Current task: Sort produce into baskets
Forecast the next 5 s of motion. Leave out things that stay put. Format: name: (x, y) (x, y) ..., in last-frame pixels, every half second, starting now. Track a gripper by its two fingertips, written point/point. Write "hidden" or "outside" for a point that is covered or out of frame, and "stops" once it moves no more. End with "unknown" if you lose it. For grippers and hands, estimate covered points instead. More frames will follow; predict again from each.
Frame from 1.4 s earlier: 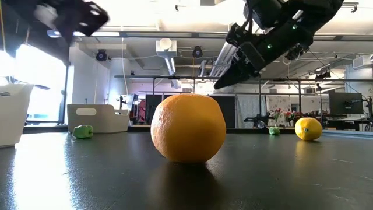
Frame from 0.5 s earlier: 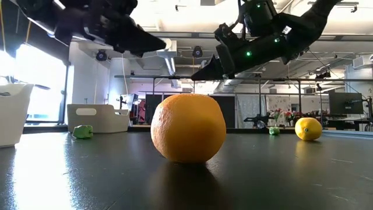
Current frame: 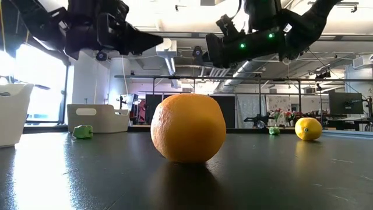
left gripper: (163, 41)/(163, 38) (156, 46)/(156, 44) (149, 52)/(149, 49) (140, 56)/(140, 54) (130, 59)/(130, 57) (126, 58)/(126, 56) (126, 60)/(126, 58) (127, 65)/(127, 63) (127, 67)/(127, 65) (126, 66)/(126, 64) (126, 60)/(126, 57)
right gripper: (201, 57)/(203, 59) (200, 62)/(203, 64) (200, 66)/(202, 68) (204, 72)/(206, 74) (215, 79)/(217, 81) (222, 87)/(225, 89) (220, 83)/(224, 88) (201, 76)/(207, 84) (188, 74)/(197, 82) (183, 69)/(192, 78) (179, 64)/(187, 72)

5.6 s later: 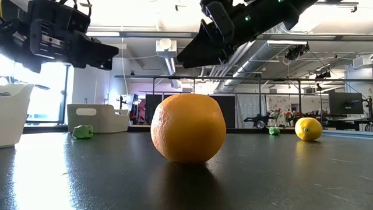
right gripper: (177, 59)/(184, 67) (170, 72)/(178, 78) (177, 74)/(186, 82) (184, 76)/(193, 86) (186, 99)/(196, 106) (186, 127)/(198, 130) (187, 117)/(198, 119) (286, 60)/(291, 60) outside outside outside

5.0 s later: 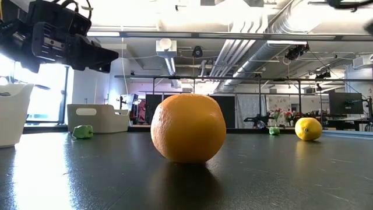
yellow lemon: (308, 129) (308, 129) (308, 129) (306, 129) (305, 129) (306, 127) (272, 110) (217, 82) (212, 71) (206, 60) (203, 51)
left gripper: (118, 56)/(118, 54) (119, 55)/(119, 52) (119, 55)/(119, 52) (119, 56)/(119, 53) (118, 57)/(118, 54) (118, 57)/(118, 55) (120, 57)/(120, 55) (132, 56)/(133, 52) (154, 56)/(157, 46) (177, 56)/(181, 41) (191, 54)/(196, 36)
right gripper: outside (301, 76)/(322, 74) (299, 88)/(321, 86) (295, 109)/(319, 106) (291, 130)/(317, 127) (292, 134)/(318, 127) (257, 118)/(281, 112) (203, 84)/(220, 85) (198, 69)/(209, 79) (192, 55)/(199, 72) (188, 42)/(192, 65)

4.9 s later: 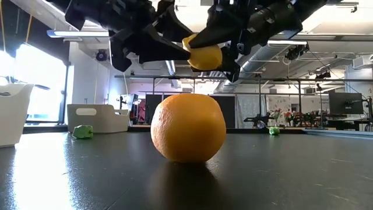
yellow lemon: (203, 52) (206, 48) (195, 67) (101, 51) (6, 35) (3, 83) (3, 93) hidden hidden hidden hidden
left gripper: (191, 55)/(196, 37) (195, 51)/(195, 32) (183, 70)/(190, 54) (98, 57)/(95, 47) (14, 44)/(0, 41) (13, 79)/(0, 75) (14, 88)/(0, 85) (24, 71)/(0, 67) (82, 44)/(79, 41) (132, 43)/(132, 41) (137, 51)/(137, 49)
right gripper: (189, 45)/(192, 67) (182, 33)/(190, 60) (210, 12)/(206, 44) (210, 41)/(210, 59) (211, 70)/(214, 73) (210, 69)/(214, 73) (211, 71)/(214, 75) (214, 75)/(218, 78) (230, 99)/(233, 100) (244, 109)/(247, 110) (259, 117)/(267, 116)

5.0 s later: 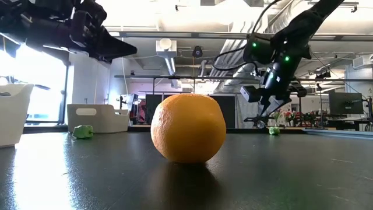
small green pepper: (274, 131) (274, 131) (273, 131) (258, 125) (220, 93) (192, 72) (179, 68) (174, 67) (169, 67) (151, 77) (133, 88)
left gripper: (137, 51)/(137, 49) (137, 51)/(137, 49) (137, 51)/(137, 49) (138, 50)/(138, 47) (149, 53)/(149, 51) (159, 55)/(158, 52) (165, 54)/(164, 51) (164, 56)/(163, 53) (164, 57)/(163, 56) (149, 70)/(146, 70) (129, 86)/(125, 87)
right gripper: (259, 117)/(267, 116) (266, 126)/(276, 125) (269, 134)/(279, 130) (259, 128)/(262, 124) (223, 94)/(225, 94) (195, 71)/(198, 74) (183, 66)/(186, 70) (177, 66)/(181, 69) (172, 66)/(176, 69) (172, 69)/(175, 71) (173, 71)/(175, 74)

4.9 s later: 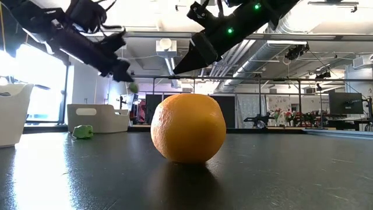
orange: (188, 128) (188, 128) (188, 128) (188, 128) (188, 128) (188, 128) (186, 128) (175, 128) (167, 128) hidden hidden
left gripper: (133, 82)/(129, 83) (111, 101)/(107, 100) (120, 88)/(117, 87) (129, 74)/(127, 73) (138, 61)/(137, 59) (132, 53)/(131, 50) (127, 47)/(127, 45) (124, 54)/(124, 52) (118, 59)/(118, 56) (100, 55)/(101, 53) (81, 52)/(83, 50)
right gripper: (173, 71)/(175, 74) (173, 71)/(175, 74) (174, 70)/(178, 73) (176, 70)/(180, 73) (177, 69)/(183, 72) (180, 56)/(197, 78) (177, 52)/(208, 86) (149, 84)/(204, 99) (127, 110)/(201, 110) outside outside

